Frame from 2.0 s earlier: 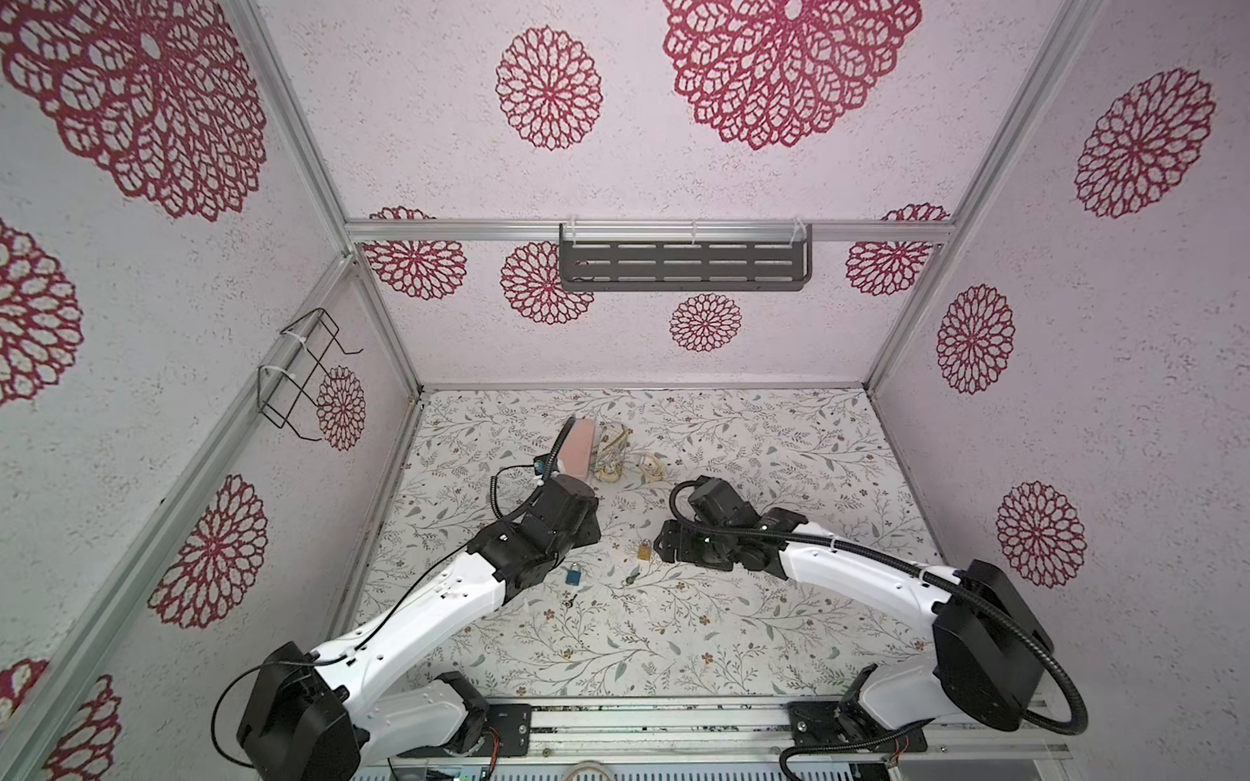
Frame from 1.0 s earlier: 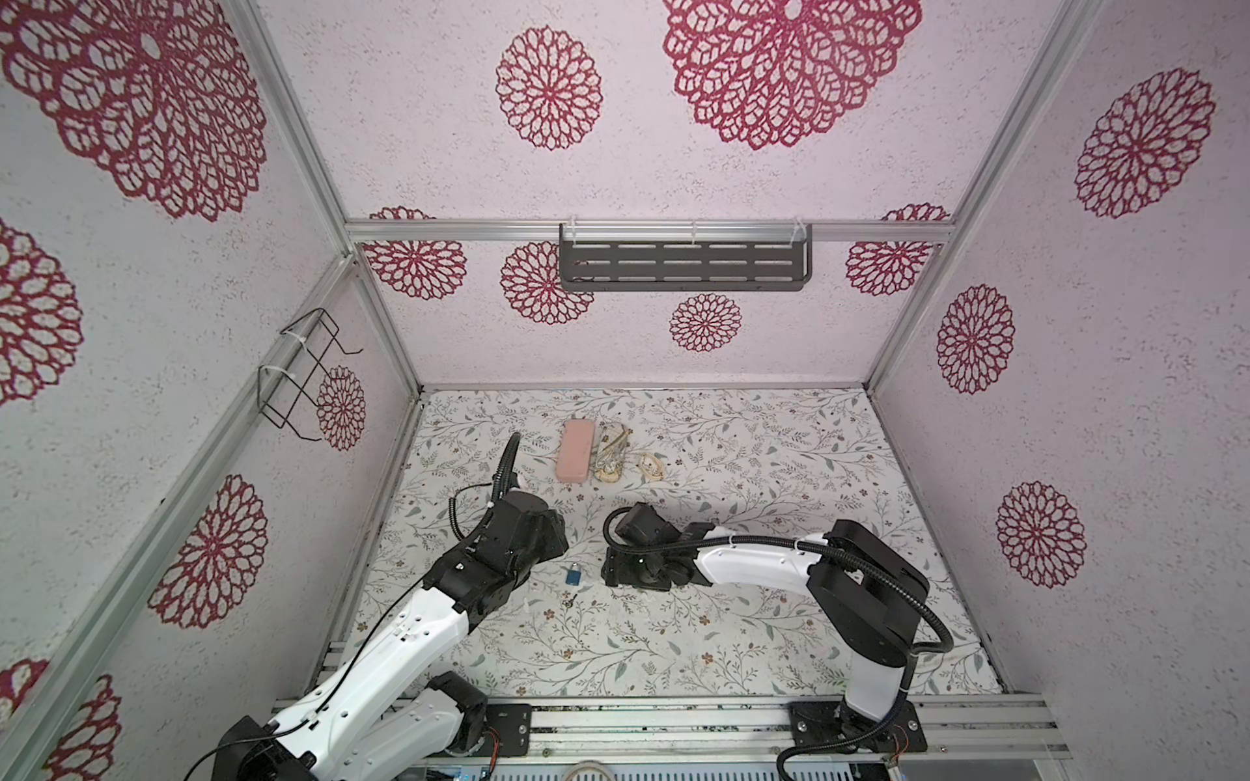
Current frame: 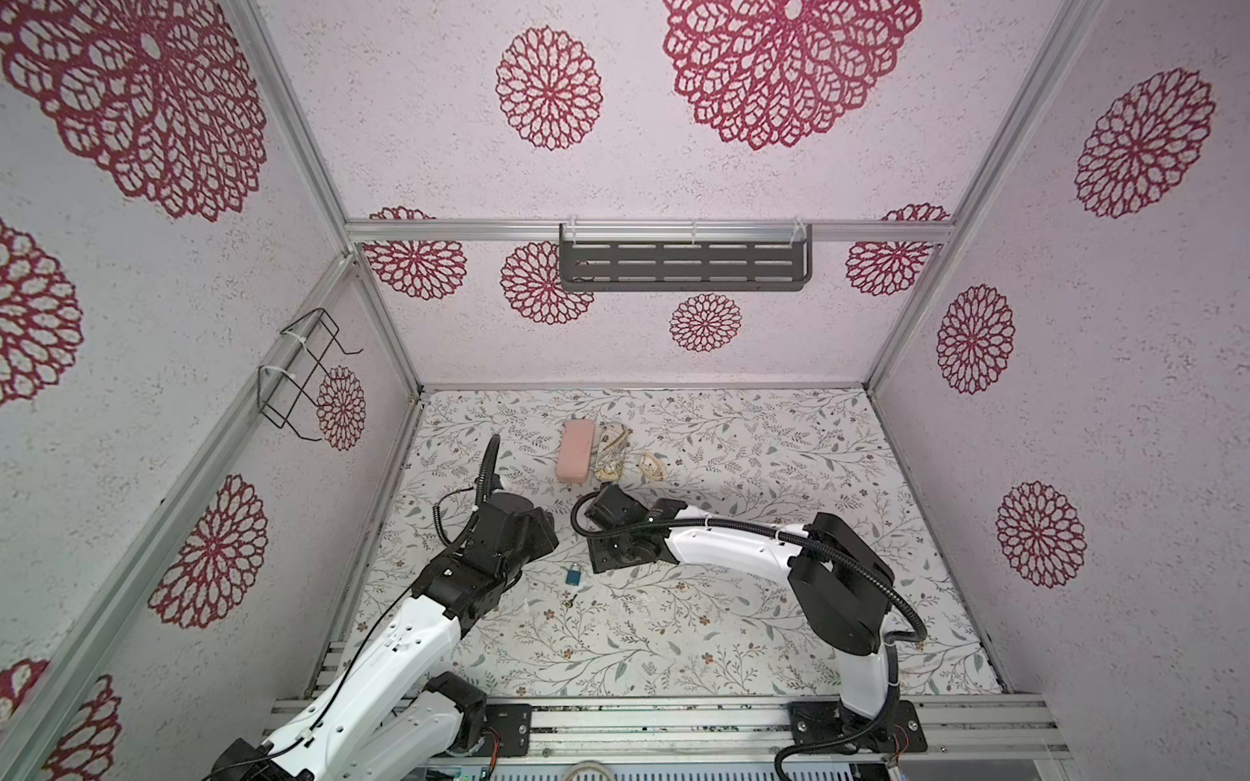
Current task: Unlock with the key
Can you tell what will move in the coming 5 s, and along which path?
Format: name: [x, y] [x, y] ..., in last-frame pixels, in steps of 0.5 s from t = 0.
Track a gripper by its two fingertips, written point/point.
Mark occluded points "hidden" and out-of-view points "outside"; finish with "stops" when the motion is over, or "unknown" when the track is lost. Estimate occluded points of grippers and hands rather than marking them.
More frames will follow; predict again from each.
robot's left gripper: [525, 530]/[551, 517] [520, 530]/[545, 516] [517, 535]/[541, 519] [515, 540]/[539, 524] [515, 542]/[539, 525] [516, 541]/[540, 525] [527, 513]/[552, 500] [571, 473]/[596, 475] [642, 487]/[663, 506] [673, 481]/[690, 502] [679, 486]/[691, 501]
robot's right gripper: [593, 556]/[622, 551] [594, 551]/[614, 542] [594, 553]/[608, 544] [597, 554]/[608, 547] [600, 553]/[605, 549] [604, 551]/[605, 550] [630, 521]/[631, 521] [664, 484]/[665, 484] [677, 481]/[678, 481] stops

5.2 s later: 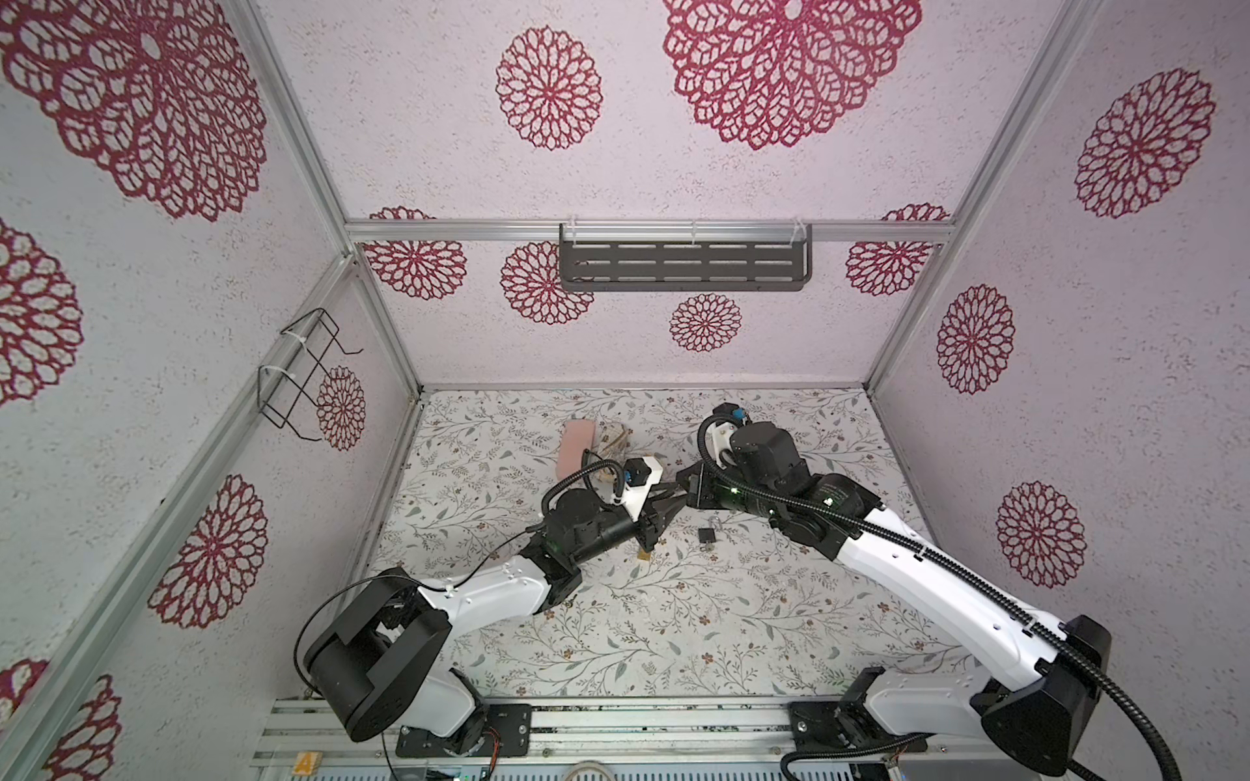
robot's left gripper: [680, 487]/[690, 499] [682, 491]/[689, 499] [685, 495]/[688, 498] [682, 499]/[683, 502] [668, 510]/[669, 512] [672, 511]/[673, 514] [674, 510]/[675, 512] [674, 511]/[675, 513] [673, 509]/[675, 516] [637, 487]/[659, 510] [632, 457]/[647, 454]
robot's right gripper: [679, 477]/[680, 477] [680, 476]/[682, 476] [681, 475]/[683, 475] [680, 472]/[688, 473] [675, 491]/[693, 482] [670, 503]/[678, 491] [668, 506]/[672, 498] [670, 503]/[672, 500] [671, 501]/[672, 499] [682, 474]/[683, 474] [667, 462]/[668, 462]

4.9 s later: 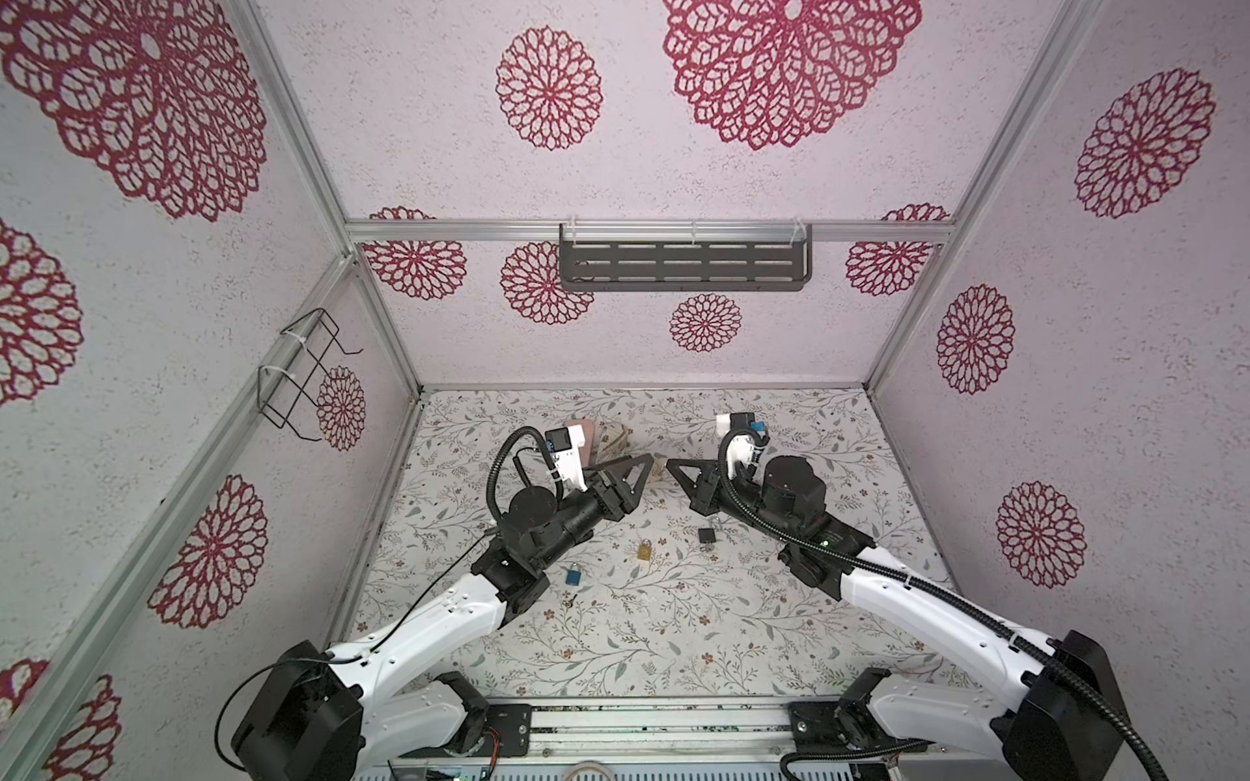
small silver key: [664, 461] [658, 451] [652, 447] [651, 446] [649, 449] [653, 460] [660, 475] [658, 480] stops
robot's left gripper: [630, 458]/[650, 457] [640, 454]/[648, 448] [645, 449]/[649, 447] [648, 449]/[650, 447] [648, 447]/[649, 447] [645, 454]/[647, 454] [660, 476]/[662, 476] stops
robot's right gripper: [668, 464]/[669, 464] [662, 453]/[662, 453] [656, 451]/[657, 451] [654, 450]/[654, 450] [654, 450]/[656, 450] [673, 451]/[685, 451] [661, 480]/[667, 477] [663, 485]/[667, 482] stops

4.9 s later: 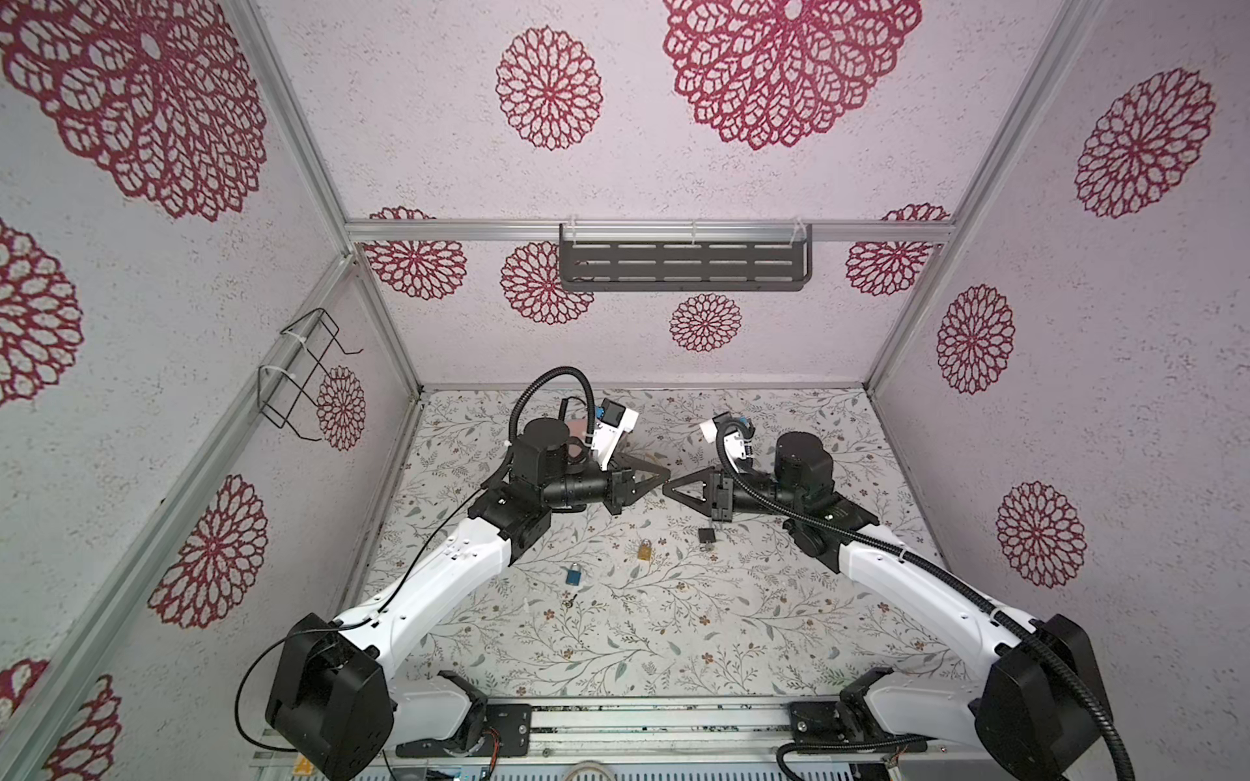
small silver key: [658, 488] [668, 482] [699, 463] [699, 456] [698, 453] [696, 453] [696, 454] [707, 457] hidden [659, 521] [636, 513]
robot's left gripper: [668, 475]/[669, 476] [653, 463]/[672, 475] [628, 508]/[662, 509] [629, 548]/[661, 550] [631, 554]/[653, 556] [634, 552]/[652, 554] [637, 555]/[650, 556] [632, 549]/[646, 550] [616, 500]/[629, 494] [619, 485]/[631, 477] [624, 487]/[636, 479]
robot's right gripper: [664, 489]/[665, 488] [674, 485]/[674, 485] [702, 472]/[703, 472] [706, 461]/[706, 461] [702, 460]/[703, 460] [699, 459]/[700, 459] [699, 460]/[700, 460] [715, 469]/[716, 469] [711, 511]/[712, 511] [659, 530]/[660, 530] [640, 517]/[641, 517]

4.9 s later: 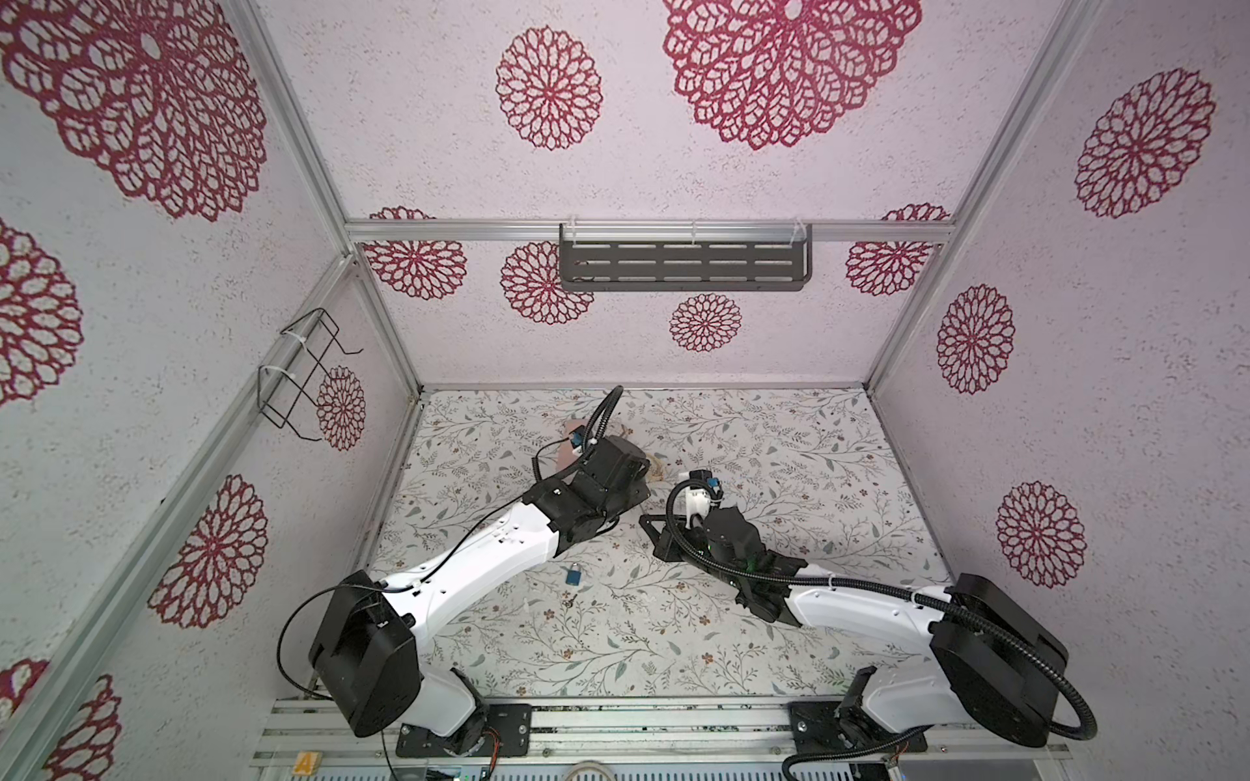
robot's right gripper: [641, 520]/[642, 520] [637, 512]/[638, 512] [640, 505]/[641, 505] [635, 506]/[636, 506] [634, 503]/[635, 503] [633, 499]/[634, 499] [634, 497]/[635, 498] [634, 496]/[639, 497] [637, 497]/[645, 497] [633, 490]/[640, 490] [632, 489]/[637, 488]

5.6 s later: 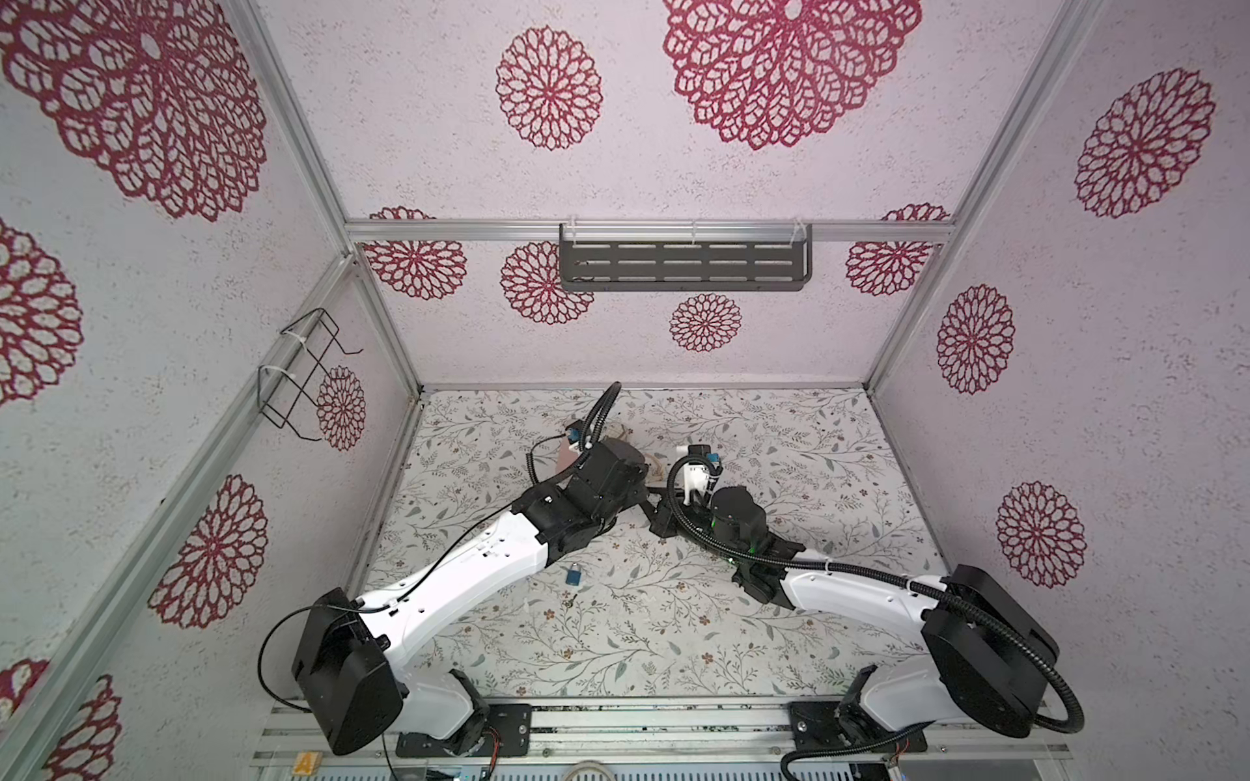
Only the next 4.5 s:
small brass padlock: hidden hidden hidden hidden [615, 508] [620, 508] [629, 509] [637, 509] stops
robot's left gripper: [624, 481]/[636, 475] [625, 480]/[636, 473] [627, 467]/[638, 460] [628, 466]/[639, 460] [610, 492]/[624, 493] [625, 506]/[637, 514] [634, 508]/[646, 516] stops
robot's right gripper: [634, 490]/[635, 490] [631, 489]/[632, 489] [635, 476]/[635, 476] [644, 473]/[650, 475] [666, 491]/[691, 492] [667, 486]/[703, 479] [655, 491]/[696, 480] [645, 489]/[686, 478] [646, 491]/[687, 479] [655, 492]/[698, 479]

